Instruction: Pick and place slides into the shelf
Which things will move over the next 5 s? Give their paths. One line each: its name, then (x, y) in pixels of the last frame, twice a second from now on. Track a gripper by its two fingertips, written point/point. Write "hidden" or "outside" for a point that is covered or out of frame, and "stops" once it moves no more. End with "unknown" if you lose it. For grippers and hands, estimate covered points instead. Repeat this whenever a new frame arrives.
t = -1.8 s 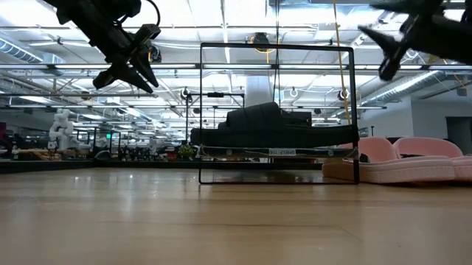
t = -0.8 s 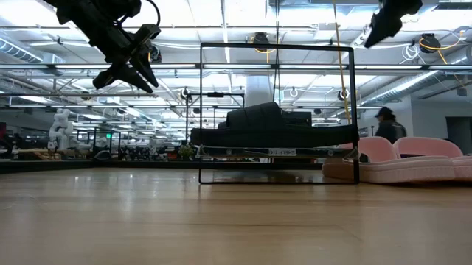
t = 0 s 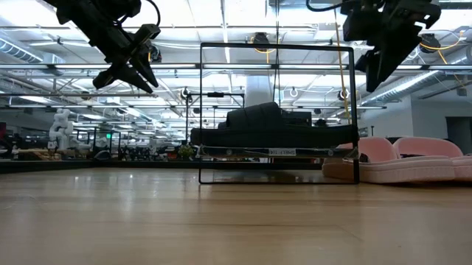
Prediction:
pink slide sandal: (389, 163) (389, 163) (389, 163) (389, 163) (390, 163) (396, 163) (397, 163) (399, 164) (402, 164) (406, 165) (409, 165)
robot's right gripper: (377, 73)/(367, 85) (360, 93)/(353, 106) (352, 116)/(347, 130) (353, 125)/(349, 139) (358, 131)/(356, 148) (361, 132)/(359, 149) (359, 134)/(357, 150) (359, 134)/(357, 150) (367, 128)/(364, 146) (380, 139)/(377, 157) (383, 133)/(381, 153)

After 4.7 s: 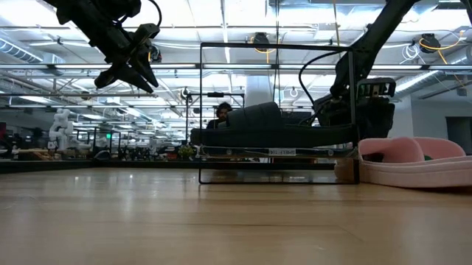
pink slide sandal: (408, 165) (410, 166) (407, 162) (405, 158) (393, 150) (358, 136) (306, 87) (257, 37) (234, 24) (230, 22) (227, 21)
robot's left gripper: (152, 92)/(157, 87) (152, 92)/(157, 87) (152, 92)/(157, 87) (152, 92)/(157, 87) (152, 92)/(157, 87) (153, 91)/(157, 86) (163, 81)/(167, 76) (182, 51)/(184, 44) (190, 15)/(190, 6) (197, 29)/(198, 20) (205, 20)/(204, 10)
robot's right gripper: (384, 137)/(382, 156) (382, 137)/(381, 150) (388, 155)/(388, 156) (375, 139)/(375, 139) (361, 122)/(361, 122) (340, 106)/(340, 106) (307, 67)/(307, 67) (271, 6)/(271, 6) outside outside outside

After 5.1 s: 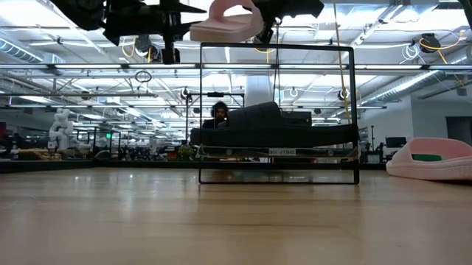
pink slide sandal: (227, 21) (227, 21) (226, 20) (226, 20) (225, 19) (225, 20) (224, 21) (222, 23) (222, 24) (222, 27) (220, 39)
robot's left gripper: (207, 22)/(206, 13) (206, 34)/(206, 25) (209, 36)/(209, 28) (210, 37)/(211, 29) (210, 35)/(211, 20) (207, 43)/(207, 21) (206, 34)/(205, 11) (208, 42)/(208, 18) (206, 39)/(206, 34) (206, 41)/(206, 36) (201, 57)/(202, 52)
robot's right gripper: outside outside outside outside outside outside (248, 5)/(248, 5) (245, 1)/(245, 1) (243, 0)/(243, 1) outside/(240, 2) outside/(242, 8)

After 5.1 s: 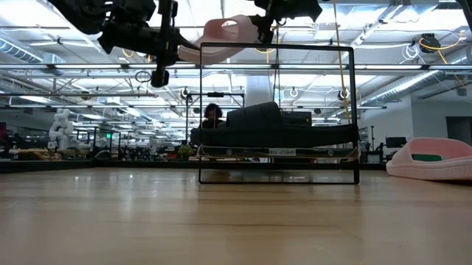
pink slide sandal: (220, 41) (209, 57) (195, 12) hidden hidden hidden hidden (243, 0) (246, 0) (260, 3) (268, 18)
robot's left gripper: (200, 59)/(201, 54) (194, 73)/(195, 69) (192, 5)/(191, 1) outside outside outside outside outside outside outside outside
robot's right gripper: outside/(242, 9) outside outside/(260, 3) outside/(257, 0) outside outside outside outside outside (280, 13)/(280, 16) (297, 24)/(297, 28)

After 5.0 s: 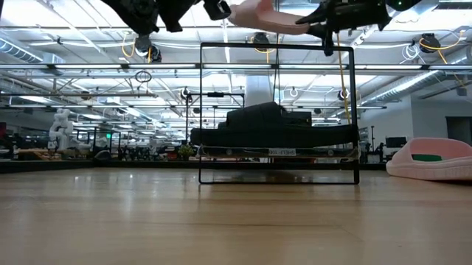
pink slide sandal: (268, 18) (275, 45) (262, 72) (252, 103) (252, 117) (254, 124) (256, 128) hidden hidden hidden hidden
black metal frame shelf: (278, 115) (278, 115) (278, 115) (278, 115) (278, 115) (278, 115) (278, 115) (288, 113) (293, 113) stops
black slide sandal: (272, 130) (272, 130) (272, 130) (272, 130) (272, 130) (272, 130) (272, 130) (279, 129) stops
robot's left gripper: outside outside outside (180, 12)/outside (179, 16)/outside stops
robot's right gripper: (297, 24)/(297, 28) (308, 44)/(308, 49) (298, 63)/(299, 68) (288, 93)/(289, 97) (284, 107)/(285, 111) (286, 111)/(288, 115) (288, 120)/(290, 124) (299, 125)/(301, 129) (300, 127)/(302, 132) (303, 133)/(306, 138) (302, 136)/(307, 145)

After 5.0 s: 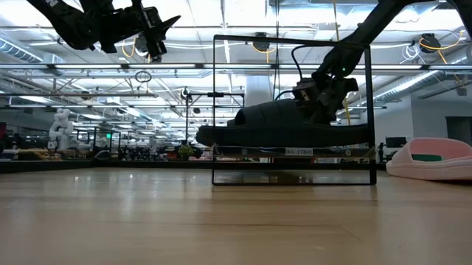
robot's right gripper: (302, 136)/(307, 145) (300, 135)/(307, 146) (300, 137)/(308, 151) (299, 137)/(308, 151) (300, 136)/(310, 150) (300, 112)/(309, 127) (371, 58)/(382, 74) (432, 49)/(438, 63) (462, 93)/(461, 99) (424, 110)/(421, 114) (424, 106)/(421, 116)

